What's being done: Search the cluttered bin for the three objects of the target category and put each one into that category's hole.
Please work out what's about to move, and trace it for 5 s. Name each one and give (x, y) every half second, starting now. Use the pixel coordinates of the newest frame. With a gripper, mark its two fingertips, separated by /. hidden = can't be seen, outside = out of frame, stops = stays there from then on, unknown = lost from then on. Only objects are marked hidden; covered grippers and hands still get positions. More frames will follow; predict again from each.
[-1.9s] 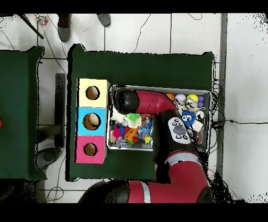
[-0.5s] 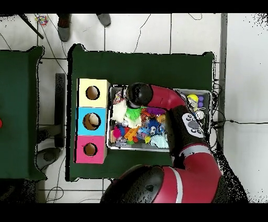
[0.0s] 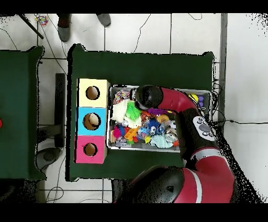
small tan plush toy: hidden hidden hidden hidden hidden hidden hidden (100, 96) (99, 102) (98, 112) (105, 124)
gripper: (138, 95)/(139, 95) (141, 96)/(141, 96) (139, 97)/(139, 97) (122, 96)/(122, 96) (109, 89)/(109, 89) (113, 86)/(113, 86) (122, 88)/(122, 88) (114, 91)/(114, 91) (98, 105)/(98, 105) (96, 113)/(96, 113) (105, 127)/(105, 127)

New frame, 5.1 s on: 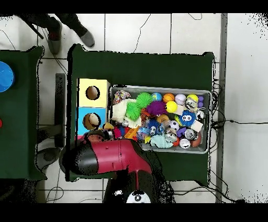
small tan plush toy: (108, 127) (105, 142) (92, 151) (87, 157) (92, 157) (92, 155) (84, 152) (83, 150) (89, 143) (106, 135) (107, 136)
smooth green toy: hidden hidden hidden hidden (3, 138) (2, 144) stops
gripper: (107, 130)/(107, 130) (105, 145)/(105, 145) (87, 156)/(87, 156) (85, 159)/(85, 159) (92, 160)/(92, 160) (91, 156)/(91, 156) (82, 153)/(82, 153) (81, 148)/(81, 148) (90, 140)/(90, 140) (106, 136)/(106, 136) (107, 137)/(107, 137)

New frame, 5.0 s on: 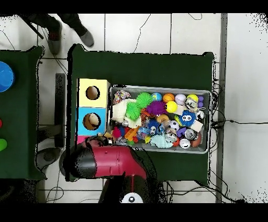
small tan plush toy: (107, 136) (85, 146) (89, 146) (96, 145) (97, 146) (93, 150) (91, 150) (91, 149) stops
blue plastic bowl: (3, 77) (3, 77) (3, 77) (2, 69) (1, 72) (1, 75) stops
gripper: (106, 138)/(106, 138) (85, 147)/(85, 147) (85, 148)/(85, 148) (100, 146)/(100, 146) (98, 148)/(98, 148) (92, 155)/(92, 155) (90, 155)/(90, 155) (91, 155)/(91, 155) (89, 154)/(98, 152) stops

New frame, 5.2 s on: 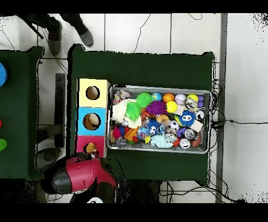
gripper: (91, 153)/(99, 151) (93, 153)/(101, 151) (93, 152)/(101, 151) (91, 152)/(99, 150) (86, 151)/(95, 150) (88, 149)/(98, 148) (97, 144)/(106, 144) (109, 137)/(118, 138) (116, 122)/(124, 123) (118, 106)/(127, 107) (118, 101)/(126, 102)

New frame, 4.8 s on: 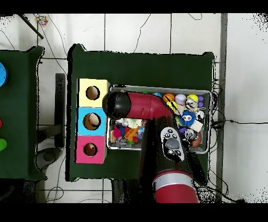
gripper: (117, 100)/(126, 101) (122, 106)/(131, 107) (128, 120)/(136, 120) (126, 127)/(133, 128) (125, 131)/(132, 132) (128, 133)/(136, 133) (128, 134)/(136, 135) (119, 137)/(127, 137) (115, 132)/(123, 132) (117, 124)/(124, 124) (117, 119)/(125, 119)

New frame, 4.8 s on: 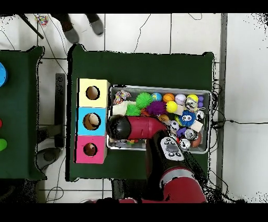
gripper: (117, 121)/(125, 121) (118, 116)/(125, 116) (119, 113)/(127, 114) (122, 111)/(130, 112) (126, 108)/(134, 109) (127, 109)/(135, 110) (127, 110)/(135, 111) (128, 108)/(136, 109) (135, 108)/(143, 109) (139, 113)/(147, 114) (132, 119)/(140, 119)

